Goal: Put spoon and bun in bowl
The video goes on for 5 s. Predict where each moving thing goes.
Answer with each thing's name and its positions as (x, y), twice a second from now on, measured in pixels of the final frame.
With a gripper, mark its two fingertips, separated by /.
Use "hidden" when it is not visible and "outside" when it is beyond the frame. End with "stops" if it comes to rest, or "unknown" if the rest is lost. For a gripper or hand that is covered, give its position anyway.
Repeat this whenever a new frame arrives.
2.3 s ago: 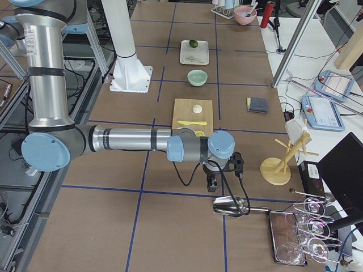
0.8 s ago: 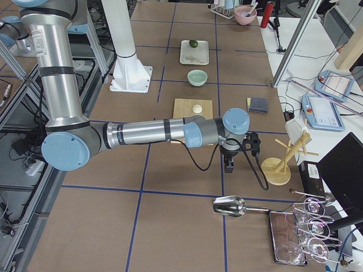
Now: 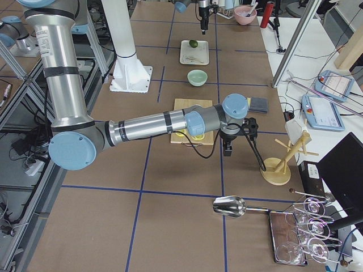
white spoon: (193, 58) (193, 58) (193, 58) (193, 58) (193, 58) (193, 58) (193, 58) (195, 55) (197, 51) (199, 50) (201, 51)
robot's left gripper: (206, 28)/(203, 32) (202, 42)/(200, 47) (198, 49)/(196, 55) (197, 54)/(195, 59) (196, 56)/(195, 61) (195, 57)/(194, 61) (195, 58)/(194, 61) (195, 59)/(194, 60) (198, 54)/(198, 55) (202, 48)/(202, 49) (203, 48)/(203, 49)
robot's right gripper: (225, 137)/(226, 155) (221, 120)/(220, 137) (217, 111)/(215, 127) (216, 106)/(214, 122) (214, 100)/(212, 114) (212, 97)/(210, 111) (211, 95)/(209, 109) (210, 94)/(208, 107) (206, 92)/(204, 105) (201, 95)/(200, 106) (200, 100)/(199, 111)

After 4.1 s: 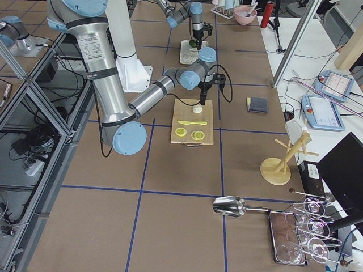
white bun: (197, 109) (197, 109) (197, 109) (197, 109) (198, 106) (199, 103) (201, 101) (201, 100) (201, 99) (202, 92) (201, 81)
white spoon: (197, 50) (200, 50) (202, 51) (204, 52) (203, 58) (203, 61) hidden hidden hidden (202, 75) (202, 75)
robot's left gripper: (199, 52)/(199, 53) (203, 48)/(203, 49) (203, 48)/(203, 49) (204, 51)/(204, 52) (203, 58)/(203, 59) (202, 64)/(203, 65) (203, 67)/(203, 67) (203, 70)/(204, 70) (202, 68)/(204, 70) (204, 61)/(207, 64) (210, 43)/(211, 48)
robot's right gripper: (204, 92)/(203, 104) (201, 97)/(200, 108) (200, 100)/(199, 111) (199, 103)/(198, 110) (199, 104)/(198, 105) (201, 100)/(200, 102) (202, 99)/(202, 100) (203, 98)/(203, 99) (203, 98)/(203, 99) (204, 90)/(204, 91) (200, 77)/(200, 78)

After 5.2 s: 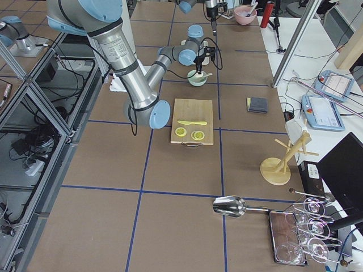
robot's left gripper: (212, 34)/(213, 38) (218, 16)/(217, 22) (219, 2)/(217, 9) outside outside outside outside outside outside stops
robot's right gripper: (200, 73)/(200, 74) (198, 70)/(198, 71) (198, 65)/(198, 71) (198, 63)/(198, 73) (202, 74)/(203, 84) (210, 100)/(214, 113) (214, 135)/(219, 152) (210, 160)/(214, 180) (206, 166)/(209, 187) stops

